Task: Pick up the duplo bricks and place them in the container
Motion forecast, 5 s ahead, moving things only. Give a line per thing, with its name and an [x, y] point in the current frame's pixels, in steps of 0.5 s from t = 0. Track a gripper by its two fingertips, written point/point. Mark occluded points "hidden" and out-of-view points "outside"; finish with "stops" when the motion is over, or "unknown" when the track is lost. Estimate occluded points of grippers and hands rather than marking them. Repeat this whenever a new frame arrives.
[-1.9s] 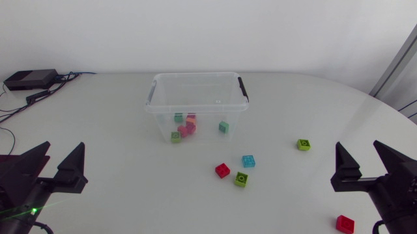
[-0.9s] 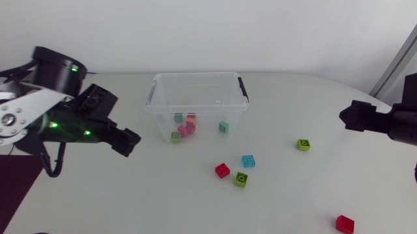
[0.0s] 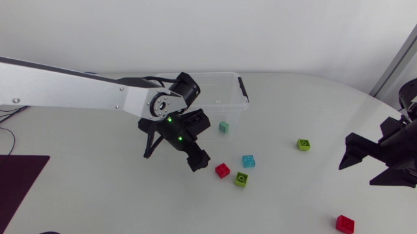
red duplo brick: [223, 170] [223, 170] [223, 170] [219, 171] [214, 165] [201, 130] [188, 90] [177, 103] [173, 123] hidden hidden
red duplo brick: [345, 224] [345, 224] [345, 224] [345, 224] [345, 225] [342, 218] [330, 177] [288, 125] [239, 95] [216, 116] [212, 132]
robot's left gripper: [193, 151]/[206, 171] [206, 162]/[217, 182] [216, 167]/[226, 182] [221, 171]/[226, 178] [211, 168]/[217, 175] [200, 124]/[206, 131] [188, 80]/[196, 84] [166, 73]/[186, 81] [148, 82]/[173, 94] [176, 141]/[195, 161] [214, 160]/[236, 181]
robot's right gripper: [335, 170]/[369, 187] [338, 195]/[372, 213] [337, 202]/[371, 220] [335, 208]/[366, 225] [334, 218]/[358, 229] [334, 223]/[348, 229] [330, 195]/[342, 197] [280, 120]/[291, 119] [229, 89]/[239, 88] [216, 82]/[242, 79] [281, 88]/[312, 90]

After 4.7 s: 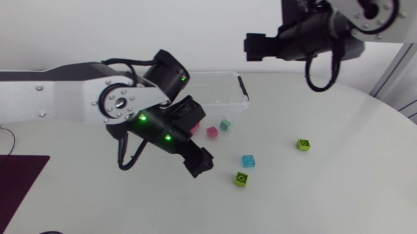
lime green duplo brick: [241, 179] [241, 179] [241, 179] [239, 176] [237, 163] hidden hidden [186, 121] stops
lime green duplo brick: [304, 144] [304, 144] [304, 144] [304, 144] [304, 144] [305, 144] [303, 134] [277, 106] [238, 89] [218, 99] [211, 119]
robot's left gripper: [193, 151]/[212, 173] [221, 169]/[244, 189] [230, 173]/[252, 190] [232, 181]/[242, 188] [231, 162]/[241, 168] [195, 90]/[206, 93] [171, 76]/[180, 77] [154, 96]/[178, 103] [128, 67]/[157, 74] [67, 58]/[103, 64] [49, 98]/[88, 108]
robot's right gripper: [245, 60]/[276, 61] [292, 98]/[324, 102] [302, 122]/[334, 127] [299, 139]/[327, 146] [291, 141]/[316, 146] [296, 144]/[310, 145] [298, 132]/[308, 132] [271, 92]/[283, 92] [226, 83]/[237, 82] [204, 90]/[221, 87] [236, 87]/[266, 82]

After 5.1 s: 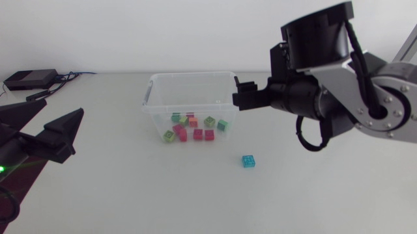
translucent blue duplo brick: [248, 161] [248, 161] [248, 161] [248, 161] [249, 163] [252, 148] hidden hidden [201, 100] [211, 124] [205, 126]
robot's left gripper: [50, 104]/[88, 115] [41, 134]/[80, 142] [46, 142]/[83, 146] [36, 143]/[75, 144] [38, 146]/[76, 146] [42, 147]/[80, 148] [46, 142]/[83, 145] stops
robot's right gripper: [240, 96]/[270, 91] [244, 144]/[273, 140] [246, 163]/[271, 162] [240, 163]/[263, 162] [243, 161]/[253, 161] [249, 146]/[260, 145] [233, 105]/[246, 103] [209, 83]/[219, 81] [196, 82]/[211, 78] [228, 50]/[262, 43] [320, 59]/[367, 52]

